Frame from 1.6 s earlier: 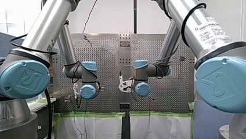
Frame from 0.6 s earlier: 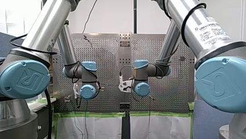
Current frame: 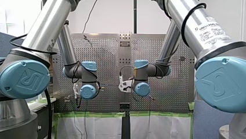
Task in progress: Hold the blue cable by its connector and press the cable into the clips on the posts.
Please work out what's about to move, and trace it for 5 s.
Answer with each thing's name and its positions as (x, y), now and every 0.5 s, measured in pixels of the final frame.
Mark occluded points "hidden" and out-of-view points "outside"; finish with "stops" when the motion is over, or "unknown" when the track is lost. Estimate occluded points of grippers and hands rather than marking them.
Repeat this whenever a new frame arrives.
robot's left gripper: (97, 85) (97, 85) (97, 85) (97, 85) (97, 85) (97, 85) (97, 85) (96, 89) (96, 89) stops
robot's right gripper: (131, 82) (131, 82) (131, 82) (131, 82) (131, 82) (131, 82) (131, 82) (131, 82) (131, 82) (127, 91) (129, 104)

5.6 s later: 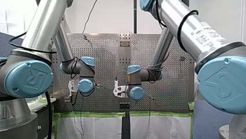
blue cable: (83, 106) (85, 100) (85, 94) (84, 89) (83, 84) (79, 81) (75, 78) (73, 77) stops
robot's left gripper: (91, 84) (94, 73) (93, 66) (91, 63) (88, 54) (84, 45) (80, 42) (79, 38) (74, 37) (75, 39) (77, 39)
robot's right gripper: (125, 91) (121, 77) (118, 60) (118, 43) (119, 41) (118, 43) (115, 40) (113, 38) stops

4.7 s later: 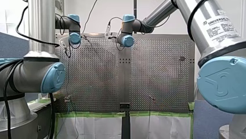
blue cable: (71, 76) (72, 76) (72, 76) (72, 76) (73, 76) (74, 76) (76, 76) stops
robot's left gripper: (76, 39) (77, 40) (77, 39) (78, 41) (78, 40) (77, 42) (79, 44) (78, 44) (80, 39) (83, 37) (85, 39)
robot's right gripper: (112, 36) (114, 37) (118, 39) (121, 42) stops

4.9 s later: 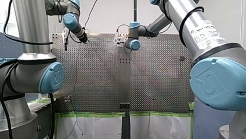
robot's left gripper: (85, 40) (84, 35) (84, 36) (84, 36) (83, 36) (90, 38) (93, 38) stops

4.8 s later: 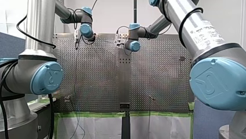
blue cable: (77, 76) (78, 76) (78, 76) (79, 75) (79, 74) (81, 74) (84, 74) (86, 75) (89, 79) (93, 81) (96, 83)
robot's left gripper: (93, 38) (94, 39) (96, 44) (100, 56) (103, 66) (107, 74) (109, 77) (111, 84) (113, 89) (120, 95) (129, 102)
robot's right gripper: (119, 43) (120, 44) (124, 52) (126, 58) (128, 63) (133, 68) (138, 82) (144, 98) (152, 112) (157, 109) (166, 107)

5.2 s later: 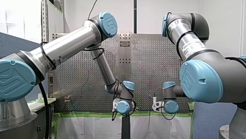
blue cable: (97, 83) (99, 85) (100, 84) (102, 84) (104, 84) (105, 83) stops
robot's left gripper: (134, 105) (137, 113) (141, 107) (145, 102) (148, 101) (148, 97) (147, 101) (146, 101) (144, 105) (143, 99) (143, 97)
robot's right gripper: (166, 107) (163, 102) (163, 100) (168, 97) (168, 93) (171, 98) (172, 97) (172, 96) (172, 95) stops

